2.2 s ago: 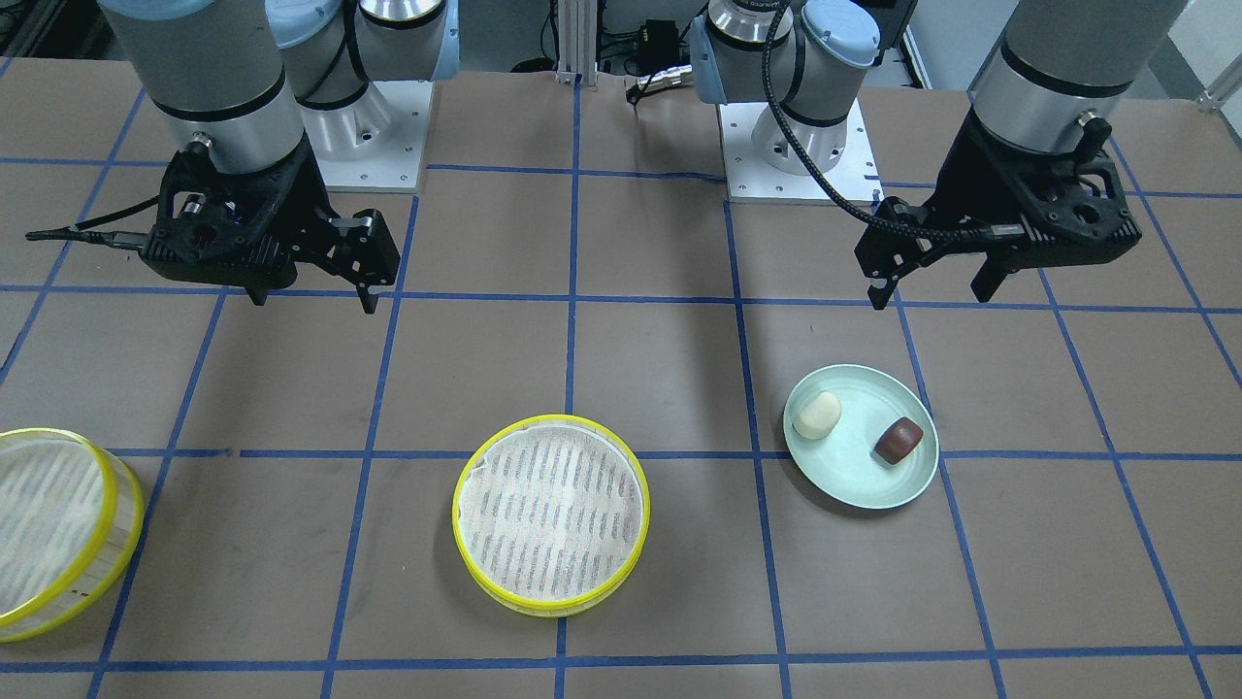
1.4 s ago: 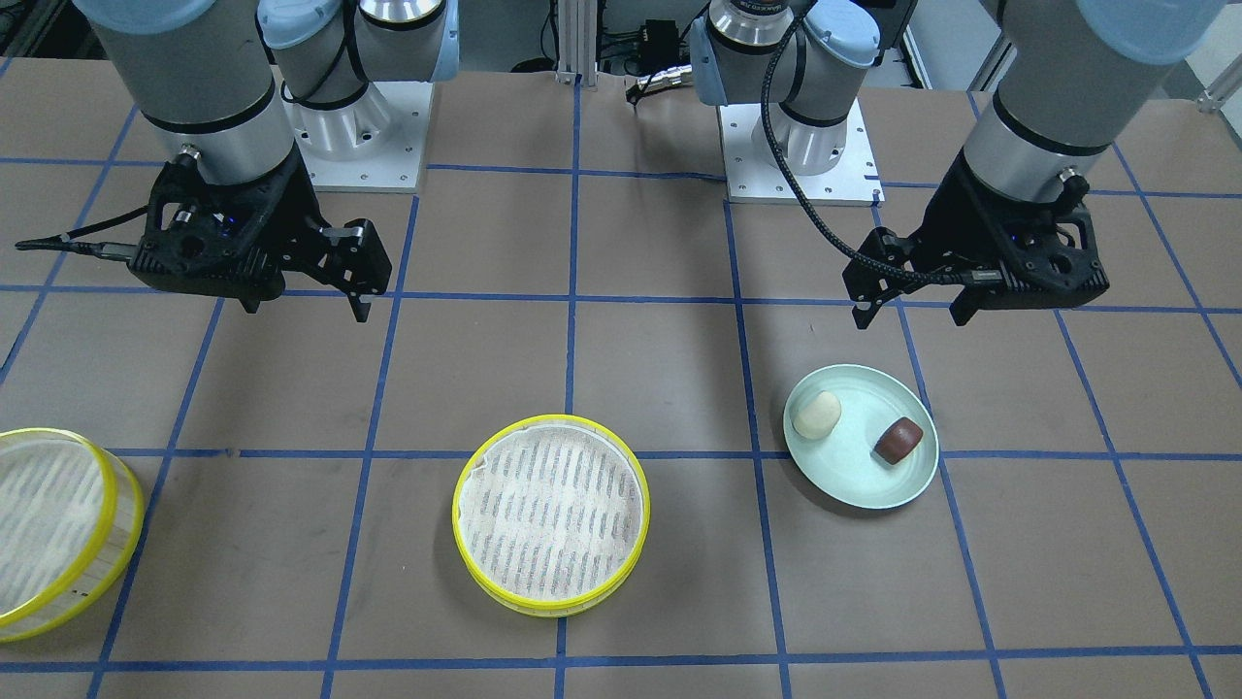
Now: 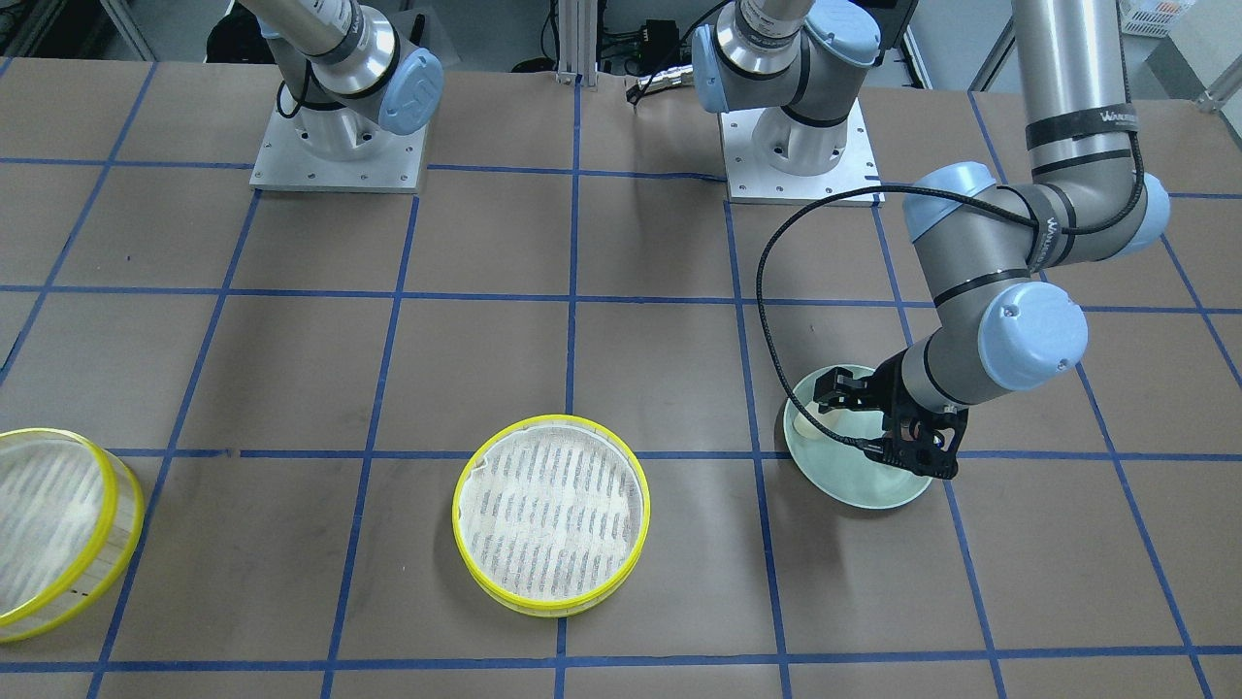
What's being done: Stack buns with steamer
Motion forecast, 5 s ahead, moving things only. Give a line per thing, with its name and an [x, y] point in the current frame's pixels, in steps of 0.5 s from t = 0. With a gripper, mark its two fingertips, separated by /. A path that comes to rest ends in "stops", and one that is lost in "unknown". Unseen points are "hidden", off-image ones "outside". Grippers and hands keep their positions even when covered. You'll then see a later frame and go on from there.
white bun: [819, 415] [819, 415] [819, 415] [812, 426] [779, 475] [745, 524] [640, 523] [618, 524] [609, 526] hidden hidden
yellow-rimmed steamer tray: [37, 534] [37, 528] [37, 523] [36, 518] [34, 517] [31, 516] [34, 511] [104, 502] [202, 493] [371, 493] [540, 493]
robot's left gripper: [880, 426]/[820, 410] [862, 428]/[813, 414] [838, 424]/[817, 417] [840, 429]/[835, 427] [856, 458]/[851, 458] [754, 515]/[751, 516] [635, 527]/[632, 528] [620, 515]/[606, 519] [658, 502]/[599, 524] [829, 498]/[763, 518] [962, 463]/[886, 460]
robot's right gripper: outside outside outside outside outside outside outside outside [95, 481]/[85, 480] [336, 459]/[328, 457] [448, 458]/[441, 455]

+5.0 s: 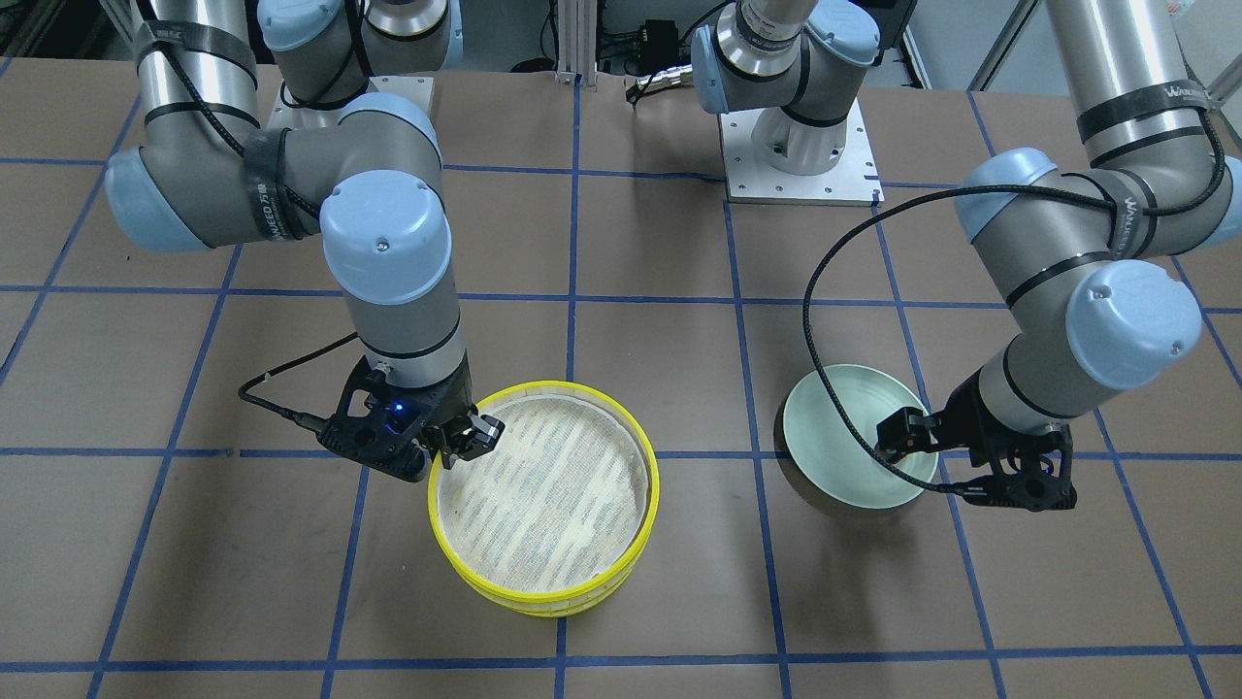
brown bun: hidden hidden hidden [909, 449] [930, 466] [951, 483] [956, 481] [962, 479] [952, 479] [879, 483] [780, 483]
robot's left gripper: [963, 463]/[887, 459] [943, 457]/[876, 435] [924, 454]/[865, 428] [900, 453]/[885, 447] [921, 465]/[913, 463] [952, 481]/[945, 479] [958, 478]/[951, 476] [965, 477]/[958, 476] [960, 475]/[952, 474] [878, 480]/[870, 480] [749, 497]/[743, 499]
robot's right gripper: [449, 458]/[442, 456] [455, 464]/[448, 461] [456, 458]/[449, 455] [460, 455]/[453, 453] [460, 458]/[453, 455] [459, 460]/[453, 457] [459, 460]/[452, 457] [460, 459]/[452, 456] [474, 465]/[440, 451] [480, 460]/[409, 436] [416, 359]/[324, 343]

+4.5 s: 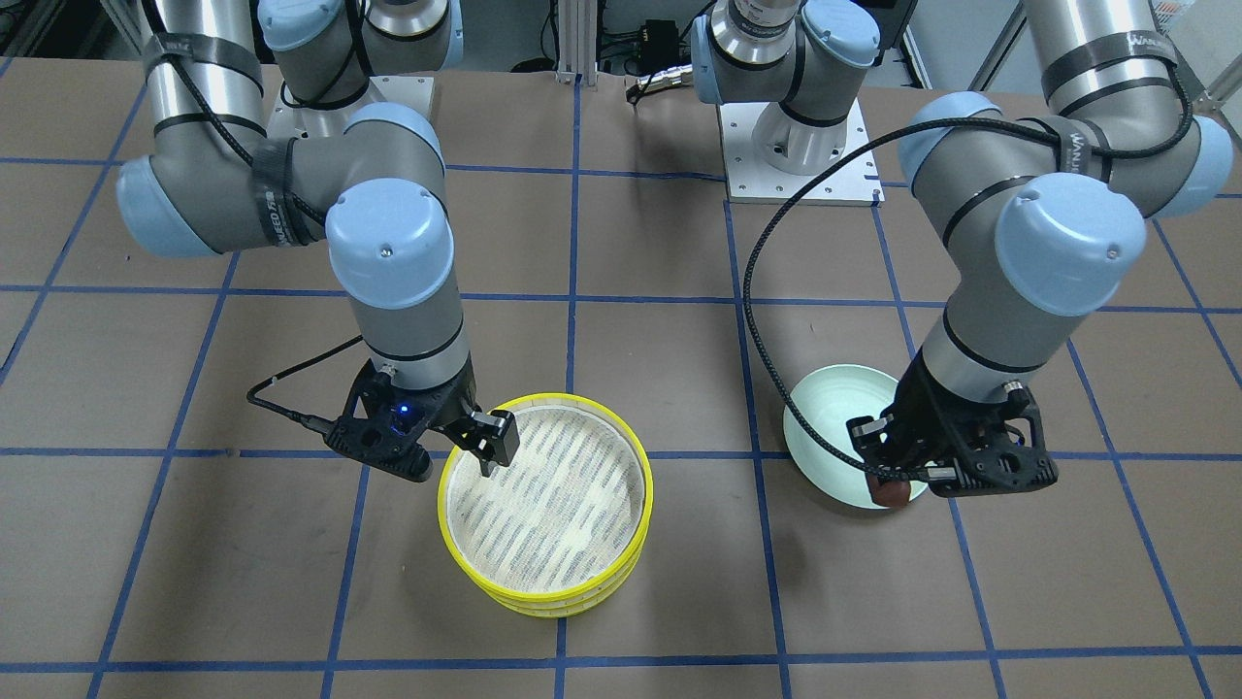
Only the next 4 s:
brown bun: [889, 483] [790, 483] [691, 483] [609, 484] [594, 489] [595, 507] [596, 522] stops
robot's left gripper: [888, 479]/[880, 479] [763, 497]/[756, 500] [641, 483]/[635, 485] [620, 485]/[608, 489] [648, 473]/[589, 494] [659, 472]/[595, 494] [765, 460]/[690, 481] [946, 382]/[858, 394] [1006, 301]/[912, 310]
robot's right gripper: [482, 463]/[415, 440] [421, 371]/[330, 354] [391, 270]/[293, 262] [353, 257]/[251, 257] stops

